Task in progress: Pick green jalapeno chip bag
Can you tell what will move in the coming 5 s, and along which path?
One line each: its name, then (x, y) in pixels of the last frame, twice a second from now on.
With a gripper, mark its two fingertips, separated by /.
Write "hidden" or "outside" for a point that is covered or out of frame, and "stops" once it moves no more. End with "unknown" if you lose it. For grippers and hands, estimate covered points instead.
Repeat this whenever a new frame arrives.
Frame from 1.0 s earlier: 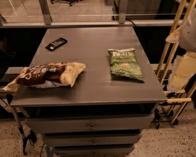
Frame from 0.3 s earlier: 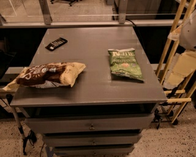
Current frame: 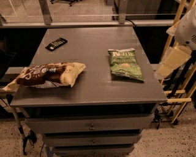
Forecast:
robot gripper with yellow fingers: (156, 76)/(167, 32) (149, 67)/(159, 38) (141, 57)/(150, 45) (130, 59)/(135, 51) (114, 60)/(119, 54) (110, 60)/(114, 53) (109, 58)/(113, 52) (108, 59)/(112, 53) (108, 59)/(112, 54) (109, 61)/(113, 56) (110, 63)/(113, 58)

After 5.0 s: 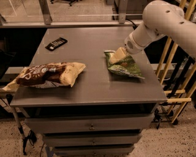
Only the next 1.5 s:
green jalapeno chip bag: (123, 63) (121, 62) (119, 58) (121, 49)
robot gripper with yellow fingers: (110, 63)/(113, 58) (110, 60)/(112, 58) (112, 55)/(114, 53) (113, 46)/(115, 44)

